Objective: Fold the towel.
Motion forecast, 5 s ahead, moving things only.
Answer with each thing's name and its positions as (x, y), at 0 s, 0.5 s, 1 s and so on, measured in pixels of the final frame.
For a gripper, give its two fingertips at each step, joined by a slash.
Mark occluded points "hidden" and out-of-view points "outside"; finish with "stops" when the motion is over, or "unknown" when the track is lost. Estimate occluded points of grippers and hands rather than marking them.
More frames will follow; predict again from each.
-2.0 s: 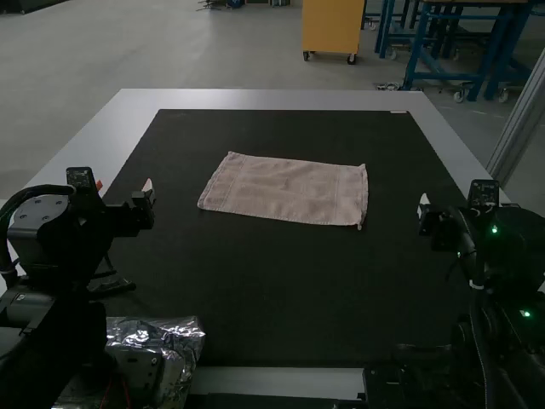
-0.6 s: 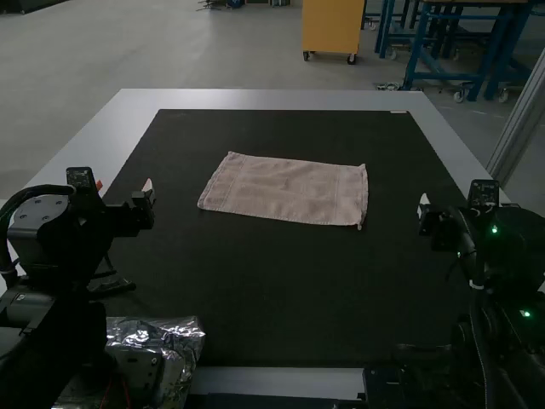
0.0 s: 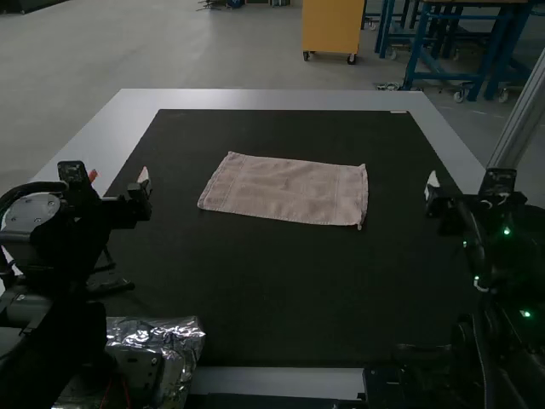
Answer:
robot's left gripper: (94, 176)/(143, 171) (77, 149)/(134, 159) (61, 93)/(125, 110) (138, 165)/(178, 171) (153, 165)/(189, 169) (175, 163)/(207, 167) (193, 159)/(223, 163) (199, 162)/(227, 166) (202, 164)/(229, 168) (210, 166)/(226, 168) (222, 165)/(222, 165)
robot's right gripper: (436, 178)/(491, 176) (442, 170)/(502, 157) (457, 107)/(524, 95) (397, 192)/(437, 191) (390, 185)/(428, 184) (370, 187)/(404, 184) (360, 183)/(390, 179) (355, 182)/(383, 179) (351, 177)/(379, 174) (358, 183)/(368, 181) (362, 180)/(362, 180)

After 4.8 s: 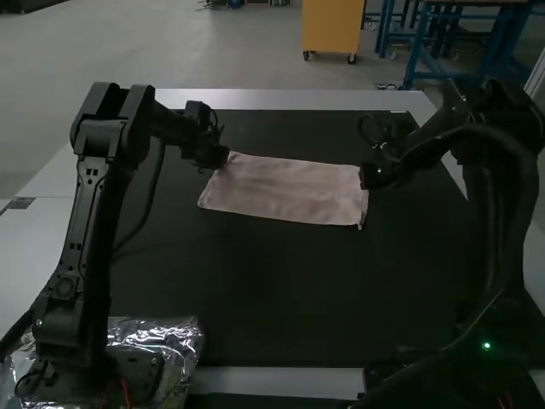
pink towel: (288, 189) (286, 187) (284, 189) (282, 195) (280, 204) (278, 208) (278, 208) (292, 211) (301, 213) (293, 210) (285, 206)
robot's left gripper: (222, 165)/(222, 165) (218, 160)/(218, 160) (208, 154)/(208, 154) (199, 157)/(200, 157) (193, 186)/(194, 186) (166, 176)/(199, 176) (166, 169)/(198, 169) (165, 166)/(197, 166) (169, 163)/(202, 164) (187, 155)/(219, 159) (181, 160)/(214, 165)
robot's right gripper: (362, 181)/(362, 181) (364, 170)/(364, 170) (366, 177)/(366, 177) (367, 179)/(368, 179) (365, 206)/(369, 206) (353, 195)/(382, 194) (348, 205)/(377, 203) (359, 216)/(359, 216) (399, 200)/(399, 200) (344, 191)/(344, 191) (299, 193)/(299, 193)

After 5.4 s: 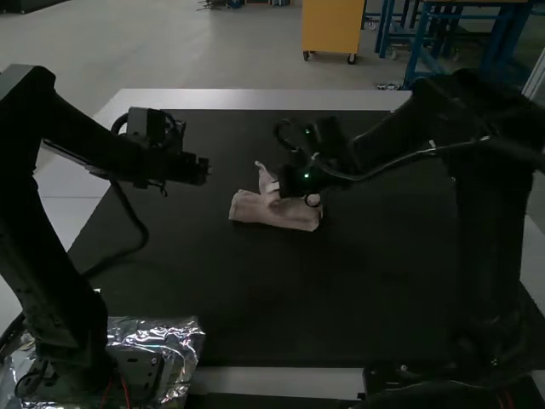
robot's left gripper: (174, 165)/(208, 169) (160, 163)/(196, 166) (159, 158)/(195, 161) (146, 144)/(185, 147) (131, 95)/(175, 99) (72, 29)/(133, 36) outside/(72, 14) outside/(65, 66) (78, 130)/(136, 137) (107, 183)/(156, 187) (107, 183)/(156, 187)
robot's right gripper: (270, 191)/(270, 191) (245, 193)/(256, 191) (265, 162)/(265, 162) (270, 203)/(270, 203) (272, 181)/(281, 179) (345, 41)/(381, 40) (449, 29)/(503, 28) (525, 36)/outside (446, 152)/(504, 149) (435, 202)/(486, 198) (428, 204)/(478, 197)

